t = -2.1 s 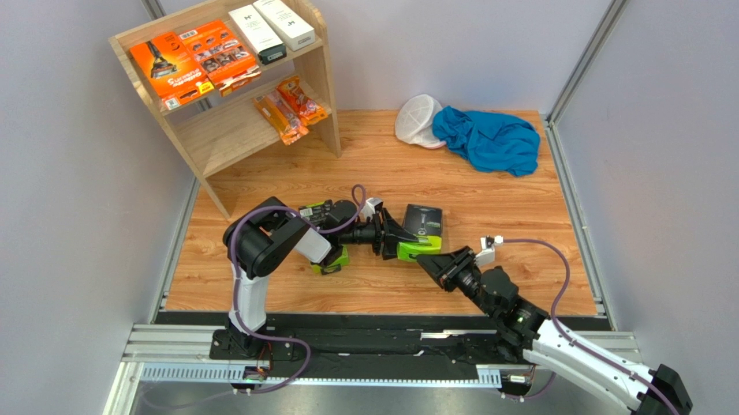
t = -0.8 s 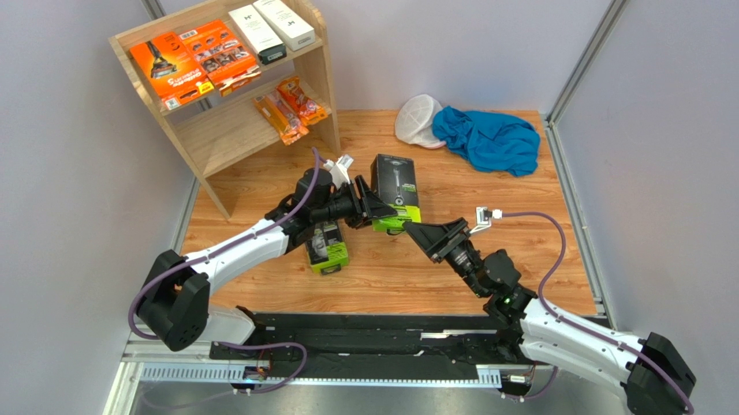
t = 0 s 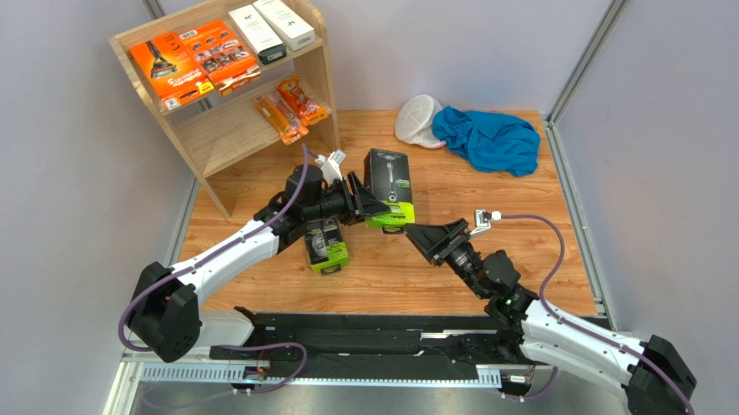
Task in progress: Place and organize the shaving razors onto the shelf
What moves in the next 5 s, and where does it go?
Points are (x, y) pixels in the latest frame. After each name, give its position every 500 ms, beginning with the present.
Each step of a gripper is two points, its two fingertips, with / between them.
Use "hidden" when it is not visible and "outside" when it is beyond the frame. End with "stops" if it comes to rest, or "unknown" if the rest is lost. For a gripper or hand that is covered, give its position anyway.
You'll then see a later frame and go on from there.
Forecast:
black and green razor box: (389, 189) (391, 186) (389, 189) (390, 193) (389, 201) (390, 208) (364, 213) (325, 215) (256, 173) (225, 146) (223, 148)
robot's left gripper: (381, 213)/(389, 208) (383, 211)/(390, 207) (382, 216)/(389, 211) (383, 216)/(390, 212) (380, 226)/(387, 222) (349, 211)/(370, 209) (281, 189)/(308, 184) (245, 179)/(278, 176) (235, 182)/(271, 179) (219, 182)/(256, 179) (217, 185)/(254, 183)
robot's right gripper: (404, 226)/(407, 234) (400, 226)/(403, 234) (398, 223)/(400, 230) (397, 224)/(400, 229) (397, 225)/(398, 230) (397, 229)/(400, 235) (378, 232)/(387, 237) (338, 224)/(348, 227) (279, 181)/(286, 185) (247, 157)/(254, 163) (243, 156)/(251, 163)

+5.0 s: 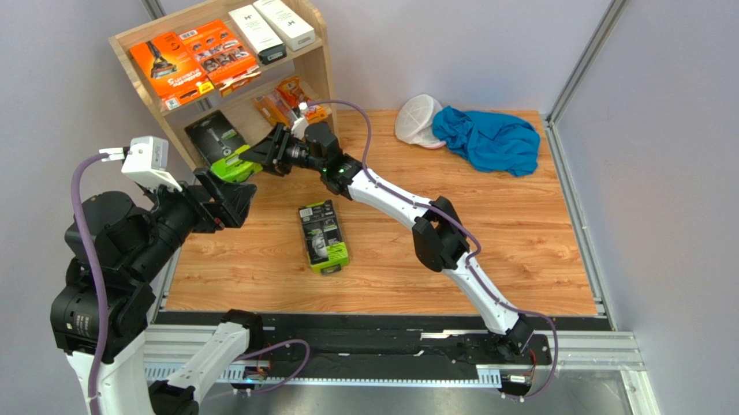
robot's left gripper: (217, 185)/(254, 182) (218, 188)/(256, 186) (220, 190)/(257, 187) (221, 192)/(258, 190) (221, 194)/(258, 192) (220, 195)/(258, 193) (218, 195)/(256, 192) (218, 196)/(255, 195) (245, 217)/(278, 216) (284, 260)/(309, 249) (297, 258)/(319, 243)
robot's right gripper: (242, 155)/(250, 162) (239, 157)/(248, 164) (237, 152)/(248, 163) (238, 156)/(253, 170) (244, 158)/(257, 171) (238, 151)/(245, 158) (239, 158)/(246, 165) (245, 163)/(255, 175) (276, 185)/(288, 194) (327, 231)/(345, 237) (332, 231)/(350, 237)

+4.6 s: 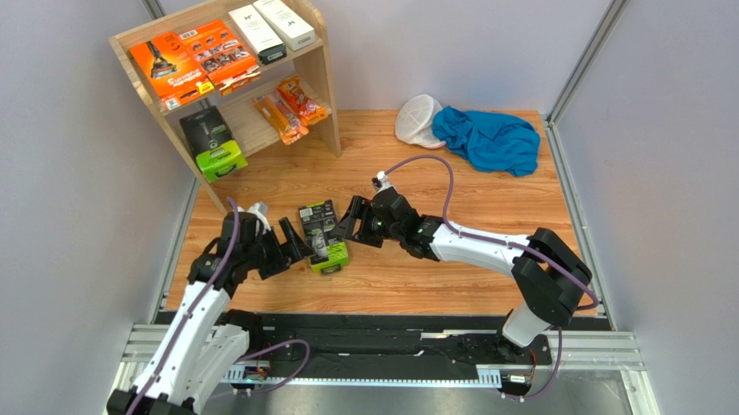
black and green razor box: (323, 236) (323, 235) (339, 235) (354, 234) (355, 234) (356, 234) (358, 233) stops
robot's left gripper: (289, 266)/(312, 252) (301, 257)/(321, 243) (330, 230)/(352, 222) (315, 205)/(341, 197) (313, 269)/(329, 253) (323, 272)/(330, 259) (323, 261)/(327, 251) (331, 247)/(332, 244) (335, 245)/(335, 245) (335, 246)/(335, 246) (336, 238)/(336, 238)
robot's right gripper: (332, 232)/(351, 237) (331, 234)/(347, 239) (344, 250)/(355, 255) (346, 249)/(357, 254) (363, 232)/(375, 237) (369, 226)/(380, 232) (372, 225)/(383, 231) (373, 225)/(384, 231) (374, 226)/(385, 232) (376, 242)/(386, 251) (365, 246)/(374, 260)

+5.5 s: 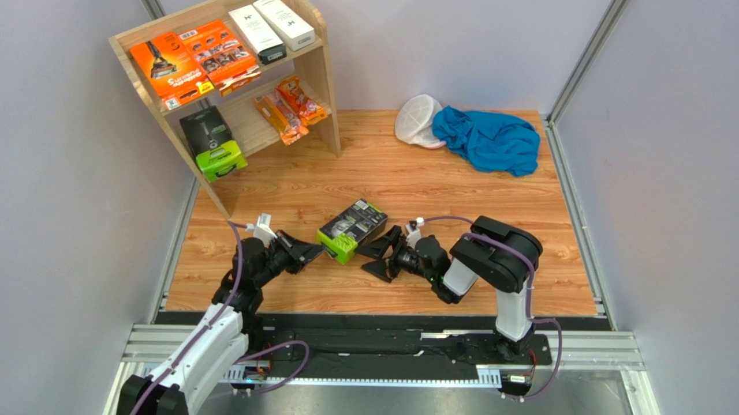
black and green razor box: (352, 231) (349, 236) (348, 233) (341, 232) (345, 236) (346, 239) (343, 239) (344, 239) (339, 220) (339, 192) (344, 190)
robot's left gripper: (324, 247)/(324, 247) (323, 259)/(323, 259) (324, 253)/(324, 253) (325, 257)/(325, 257) (314, 254)/(326, 245) (322, 256)/(337, 249) (331, 248)/(339, 244) (335, 244)/(338, 242) (331, 226)/(334, 222) (331, 199)/(334, 194) (336, 196)/(339, 191)
robot's right gripper: (355, 248)/(360, 263) (346, 246)/(351, 261) (343, 246)/(348, 261) (340, 241)/(343, 252) (349, 245)/(352, 256) (354, 255)/(357, 262) (358, 262)/(361, 266) (358, 266)/(362, 268) (376, 242)/(381, 246) (377, 225)/(380, 235) (363, 209)/(366, 219)

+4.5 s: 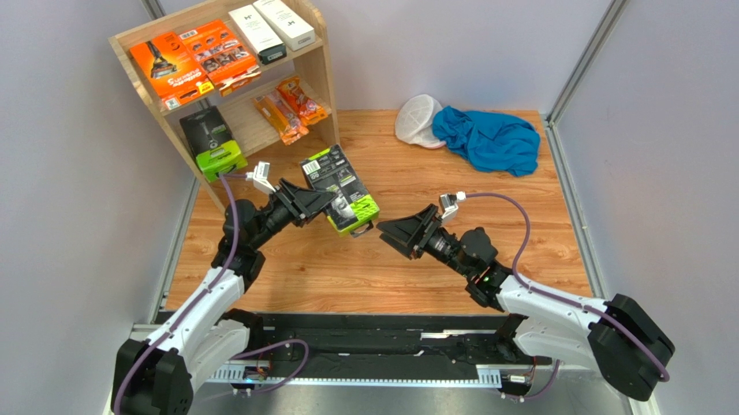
black and green razor box: (339, 190) (344, 190) (341, 187) (338, 189) (335, 202) (308, 188) (280, 153) (268, 121) (257, 122) (253, 123) (251, 124)
robot's left gripper: (332, 198)/(334, 193) (336, 196)/(339, 191) (336, 195)/(338, 190) (325, 195)/(332, 188) (262, 233)/(291, 223) (220, 260)/(255, 247) (251, 287)/(283, 278) (256, 295)/(286, 288) stops
robot's right gripper: (377, 225)/(380, 234) (363, 208)/(365, 217) (358, 207)/(359, 215) (353, 206)/(355, 214) (352, 223)/(359, 230) (326, 200)/(333, 206) (302, 158)/(309, 165) (288, 133)/(295, 140) (271, 131)/(279, 139) (269, 131)/(277, 141) (264, 133)/(272, 143)

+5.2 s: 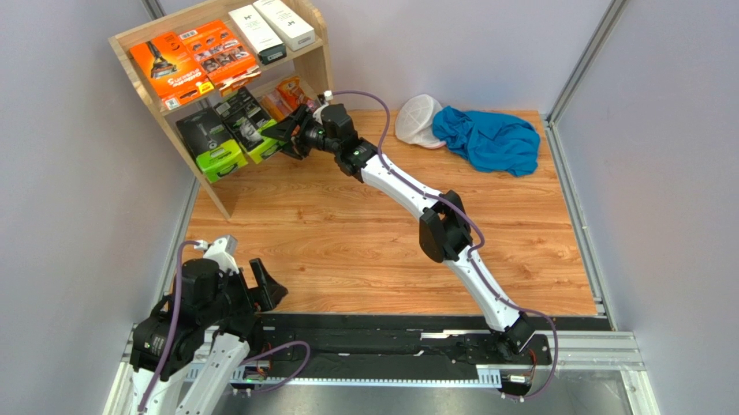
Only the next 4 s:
robot's right gripper: (264, 133)/(272, 144) (262, 133)/(274, 149) (267, 136)/(279, 152) (259, 123)/(268, 138) (260, 127)/(269, 142) (263, 138)/(273, 152) (257, 126)/(266, 139) (254, 120)/(261, 134) (264, 165)/(275, 176)

